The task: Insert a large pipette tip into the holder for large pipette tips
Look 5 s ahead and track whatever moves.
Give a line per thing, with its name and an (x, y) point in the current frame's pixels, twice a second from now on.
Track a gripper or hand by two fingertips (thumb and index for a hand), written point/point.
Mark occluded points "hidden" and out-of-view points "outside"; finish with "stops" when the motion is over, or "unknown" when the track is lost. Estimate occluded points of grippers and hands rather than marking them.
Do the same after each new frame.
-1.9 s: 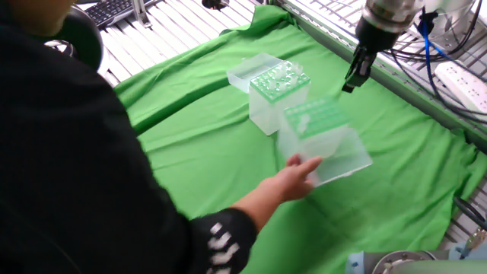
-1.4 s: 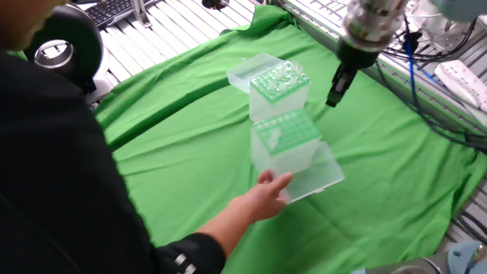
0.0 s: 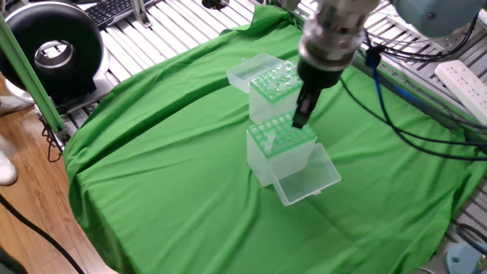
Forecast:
gripper: (298, 125)/(303, 111) (282, 135)/(289, 121) (270, 138)/(278, 125) (265, 137)/(273, 124) (264, 136)/(271, 125) (263, 136)/(269, 127) (260, 138)/(267, 129) (261, 136)/(269, 126) (267, 133)/(275, 123) (272, 138)/(280, 127) (271, 141)/(280, 131)

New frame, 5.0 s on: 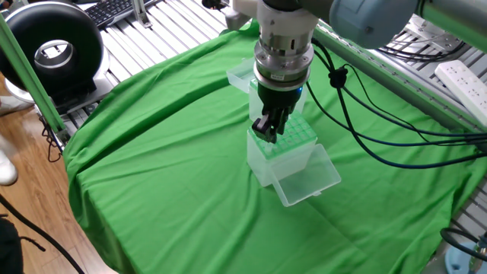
clear tip box with green rack and hinged lid: (291, 158) (291, 158) (292, 157) (292, 157) (293, 158) (295, 160) (302, 158) (312, 160) (310, 150) (306, 146) (301, 149)
large translucent pipette tip: (269, 150) (269, 150) (269, 150) (271, 149) (275, 145) (281, 137) (290, 128) (307, 118) (299, 107) (298, 94) (307, 78)
large translucent pipette tip: (267, 162) (267, 162) (267, 162) (268, 159) (267, 155) (271, 153) (279, 150) (288, 150) (282, 144) (277, 143) (273, 147)
human hand: outside outside outside outside (175, 241)/(181, 248) (270, 158)/(277, 164) (279, 155)/(288, 162) (288, 154)/(297, 161) (288, 147)/(297, 155) (285, 143)/(294, 151) (277, 144)/(287, 153)
gripper: (272, 142)/(280, 132) (270, 143)/(278, 134) (270, 141)/(276, 133) (274, 136)/(275, 135) (279, 129)/(280, 129) (284, 119)/(284, 118) (294, 108)/(294, 107) (311, 96)/(311, 96) (309, 87)/(309, 87) (308, 74)/(308, 74) (317, 56)/(318, 56)

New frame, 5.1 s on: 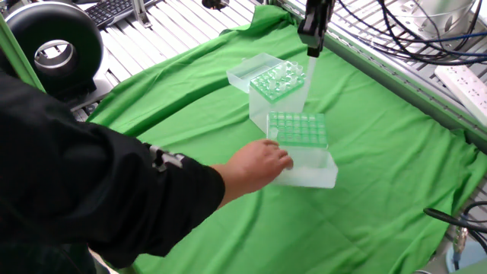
large translucent pipette tip: (309, 75) (305, 78) (304, 77) (295, 71) (281, 64) (277, 65) (275, 67) (274, 67) (272, 66) stops
human hand: (275, 144)/(285, 153) (270, 151)/(280, 161) (269, 153)/(276, 163) (232, 181)/(241, 189) (180, 223)/(191, 231) (194, 201)/(203, 210) (220, 161)/(224, 172) (218, 148)/(223, 158) (232, 122)/(234, 132) (240, 126)/(240, 136) (271, 74)/(268, 81)
gripper: (315, 54)/(315, 54) (309, 58)/(309, 57) (309, 56)/(309, 56) (299, 48)/(299, 48) (281, 43)/(281, 43) (279, 46)/(279, 46) (278, 46)/(278, 46) (276, 46)/(276, 46) (274, 45)/(274, 45) (273, 45)/(273, 45) (270, 44)/(270, 44)

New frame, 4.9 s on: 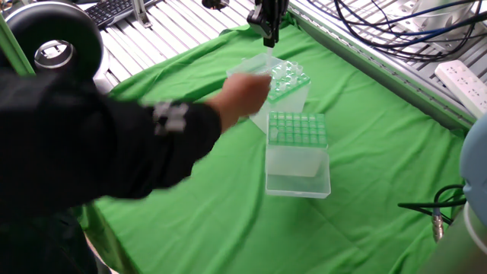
large translucent pipette tip: (269, 65) (268, 64) (267, 64) (267, 64) (267, 66) (267, 67) (265, 70) (265, 79) (266, 96) stops
human hand: (269, 77)/(267, 84) (274, 68)/(270, 75) (276, 72)/(272, 79) (270, 93)/(265, 101) (251, 138)/(244, 145) (229, 177)/(220, 184) (194, 232)/(181, 236) (180, 253)/(166, 256) outside (227, 221)/(211, 215) (277, 175)/(283, 199)
gripper: (271, 45)/(271, 44) (270, 44)/(270, 44) (271, 42)/(271, 42) (271, 42)/(271, 42) (269, 46)/(272, 43) (268, 48)/(271, 43) (267, 49)/(271, 44) (264, 53)/(270, 44) (262, 59)/(267, 53) (256, 70)/(261, 61) (253, 87)/(257, 76)

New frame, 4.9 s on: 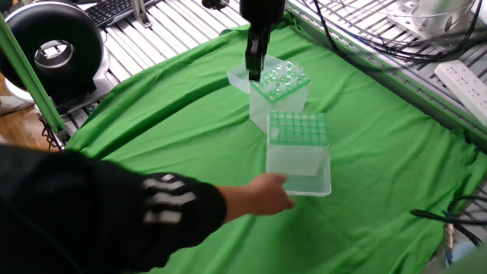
clear tip box with green rack and hinged lid: (298, 153) (268, 150) (256, 148) (256, 148) (256, 148) (256, 148) (256, 149) (255, 149) (256, 150) (258, 151) (261, 152)
large translucent pipette tip: (273, 147) (251, 139) (243, 135) (243, 135) (243, 135) (243, 135) (243, 136) (242, 136) (243, 137) (245, 138) (248, 139)
human hand: (286, 178)/(292, 202) (238, 165)/(245, 188) (222, 161)/(227, 184) (222, 160)/(227, 183) (200, 183)/(204, 204) (165, 222)/(167, 240) (134, 255)/(134, 269) (122, 264)/(120, 271) (118, 267)/(115, 272) (125, 259)/(126, 268) (132, 251)/(137, 264)
gripper: (254, 81)/(257, 70) (250, 110)/(255, 98) (240, 113)/(244, 101) (229, 112)/(234, 100) (235, 117)/(240, 105) (235, 121)/(240, 109) (238, 122)/(243, 111) (241, 124)/(243, 116) (242, 121)/(243, 119) (245, 120)/(246, 119) (251, 124)/(251, 124)

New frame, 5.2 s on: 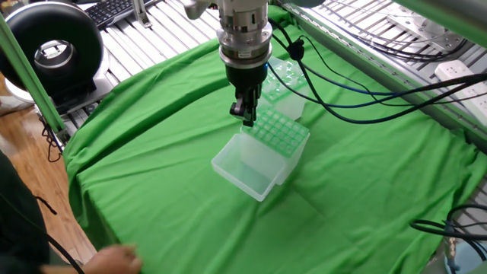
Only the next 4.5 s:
clear tip box with green rack and hinged lid: (262, 153) (258, 153) (254, 152) (250, 152) (248, 153) stops
large translucent pipette tip: (249, 140) (247, 134) (245, 127) (243, 120) (247, 102) (253, 81) (255, 71) (256, 61) (256, 53) (256, 44)
human hand: (135, 248)/(141, 263) (160, 228)/(165, 246) (191, 202)/(196, 225) (223, 177)/(227, 204) (230, 174)/(232, 202) (227, 179)/(229, 207) (217, 186)/(222, 211) (209, 191)/(216, 215) outside outside
gripper: (251, 122)/(251, 122) (242, 117)/(242, 117) (239, 115)/(239, 115) (243, 104)/(243, 104) (249, 73)/(249, 73) (254, 49)/(254, 49) (254, 48)/(255, 47) (254, 33)/(254, 33) (253, 15)/(253, 15) (254, 20)/(254, 20)

